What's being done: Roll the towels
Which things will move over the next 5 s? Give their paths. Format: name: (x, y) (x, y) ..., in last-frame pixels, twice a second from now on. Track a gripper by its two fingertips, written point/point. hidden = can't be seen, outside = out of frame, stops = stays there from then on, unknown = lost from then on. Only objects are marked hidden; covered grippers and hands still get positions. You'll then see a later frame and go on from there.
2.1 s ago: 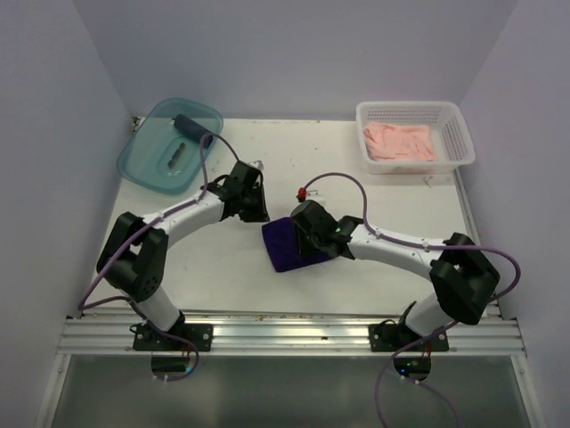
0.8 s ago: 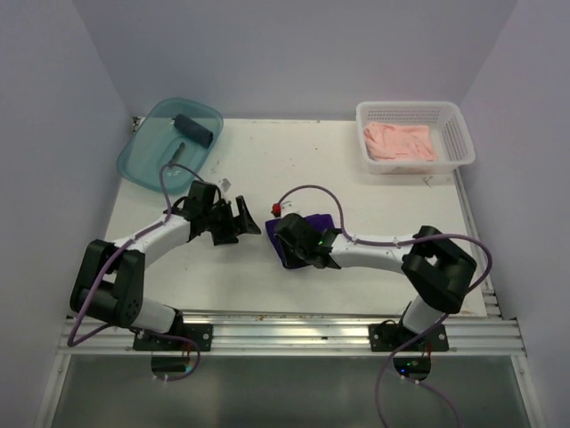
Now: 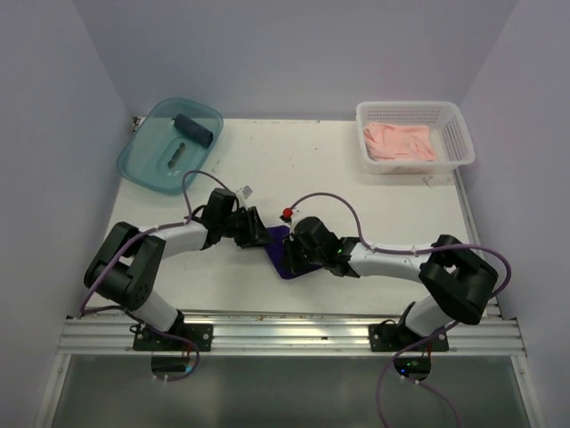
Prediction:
purple towel: (297, 250) (293, 249) (289, 248) (280, 250) (276, 250) (277, 249) (278, 248) (278, 247) (280, 245) stops
robot's left gripper: (268, 243)/(274, 241) (266, 242)/(267, 242) (261, 243)/(262, 243) (251, 242)/(253, 241) (231, 242)/(246, 232) (235, 240)/(249, 232) (251, 233)/(259, 228) (259, 235)/(265, 232) (262, 234)/(268, 231) stops
robot's right gripper: (281, 265)/(282, 264) (268, 259)/(283, 249) (262, 267)/(274, 254) (258, 261)/(258, 261) (257, 260)/(258, 259) (262, 254)/(262, 254) (263, 254)/(264, 254) (265, 255)/(265, 255) (272, 244)/(282, 241) (261, 265)/(270, 256) (267, 264)/(277, 251)

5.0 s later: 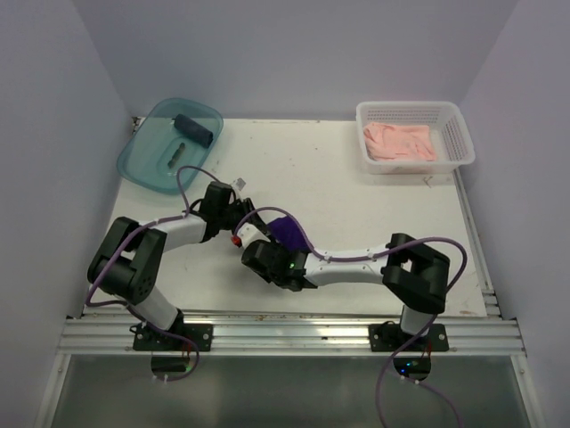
robot's left gripper: (265, 234)/(270, 231) (265, 233)/(270, 231) (251, 228)/(266, 221) (236, 229)/(253, 221) (251, 238)/(266, 231) (263, 239)/(273, 234) (265, 237)/(272, 233) (264, 238)/(271, 233) (262, 239)/(271, 233) (256, 238)/(274, 228) (264, 244)/(281, 235)
robot's right gripper: (266, 264)/(277, 252) (272, 257)/(279, 250) (275, 252)/(276, 252) (275, 251)/(276, 251) (277, 248)/(277, 248) (278, 247)/(278, 247) (280, 238)/(294, 237) (269, 263)/(285, 248) (279, 252)/(281, 250) (285, 247)/(286, 246) (283, 251)/(285, 250)

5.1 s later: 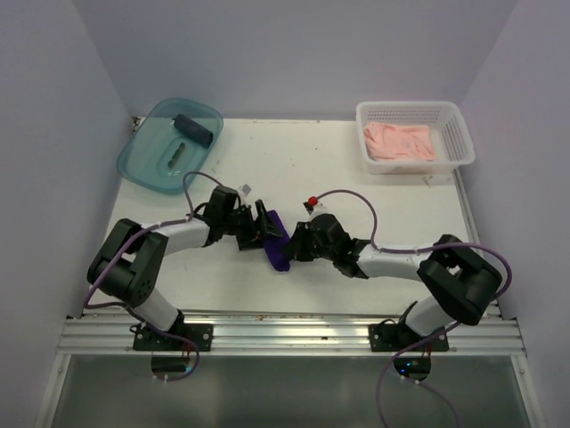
purple towel: (277, 241) (276, 242) (264, 225) (206, 152) (191, 133) (191, 133) (190, 136) (191, 138) stops
robot's left gripper: (265, 244)/(282, 235) (274, 243)/(283, 238) (266, 232)/(273, 227) (203, 153)/(209, 147) (184, 122)/(188, 114) (189, 134)/(192, 127) (187, 141)/(191, 134) (185, 147)/(195, 131) (178, 148)/(191, 131) (171, 145)/(185, 127) (179, 135)/(191, 118)
robot's right gripper: (282, 251)/(283, 251) (281, 252)/(282, 252) (288, 238)/(304, 238) (314, 231)/(333, 232) (315, 238)/(334, 238) (316, 240)/(335, 241) (315, 238)/(333, 240) stops

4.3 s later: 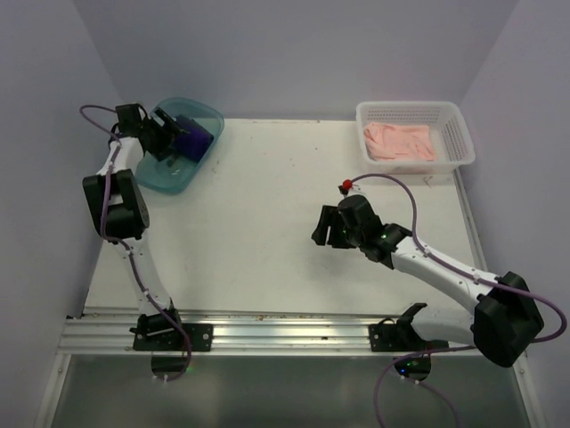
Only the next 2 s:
robot's left gripper: (175, 150)/(188, 132) (174, 139)/(187, 122) (186, 136)/(197, 120) (177, 125)/(192, 109) (188, 147)/(211, 136)
robot's right gripper: (313, 236)/(331, 237) (313, 236)/(332, 237) (314, 237)/(332, 238) (320, 229)/(341, 229) (363, 166)/(386, 173)

